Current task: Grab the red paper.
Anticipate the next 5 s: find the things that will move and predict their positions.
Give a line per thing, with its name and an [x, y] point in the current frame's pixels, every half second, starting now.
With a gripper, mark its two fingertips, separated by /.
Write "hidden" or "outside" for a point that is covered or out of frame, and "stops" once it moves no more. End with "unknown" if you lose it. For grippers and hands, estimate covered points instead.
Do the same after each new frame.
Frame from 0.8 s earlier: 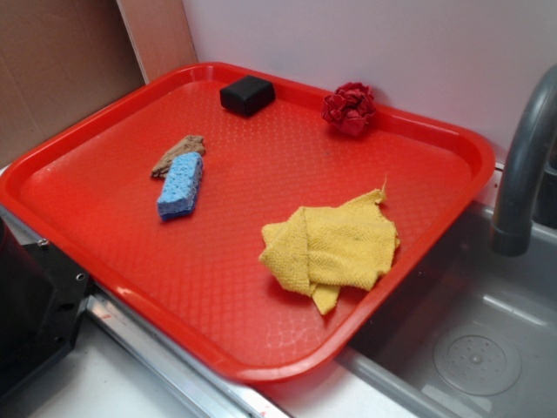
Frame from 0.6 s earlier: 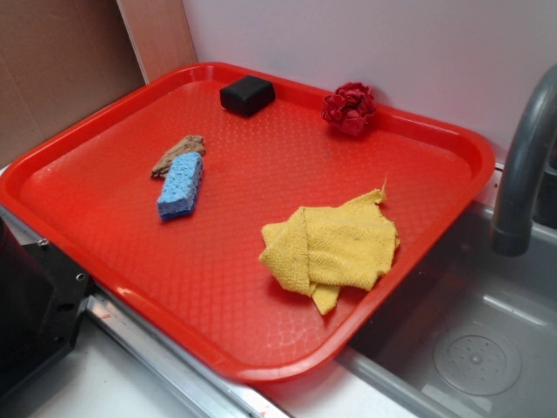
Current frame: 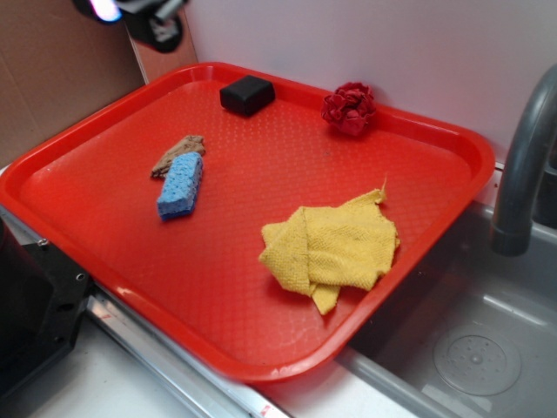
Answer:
crumpled red paper: [349, 108] [349, 108] [347, 111] [345, 113] [332, 125] [318, 136] [309, 135] [304, 131] [308, 134] [301, 126] [289, 125]
robot's right gripper: [128, 29]/[173, 47] [266, 76]/[309, 93] [309, 85]/[351, 101] [325, 101]/[361, 111] [258, 50]/[287, 58] outside [174, 17]/[199, 26] [263, 89]/[295, 114] [302, 129]/[333, 154] [308, 125]/[337, 147] [263, 74]/[283, 82]

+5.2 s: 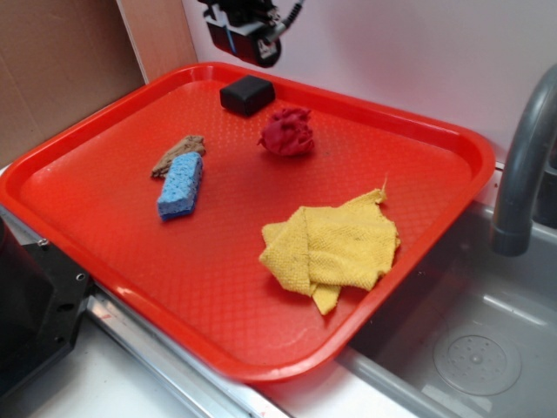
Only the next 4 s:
crumpled red paper: [286, 132] [284, 134] [283, 136] [283, 134] [284, 132] [284, 131] [284, 131] [276, 128] [263, 123]
robot's right gripper: [248, 56]/[262, 60] [248, 73]/[265, 80] [247, 106]/[285, 124] [258, 116]/[305, 132] [275, 133]/[322, 143] [272, 136]/[318, 146] [275, 133]/[314, 141] [272, 132]/[310, 141] [255, 113]/[292, 120]

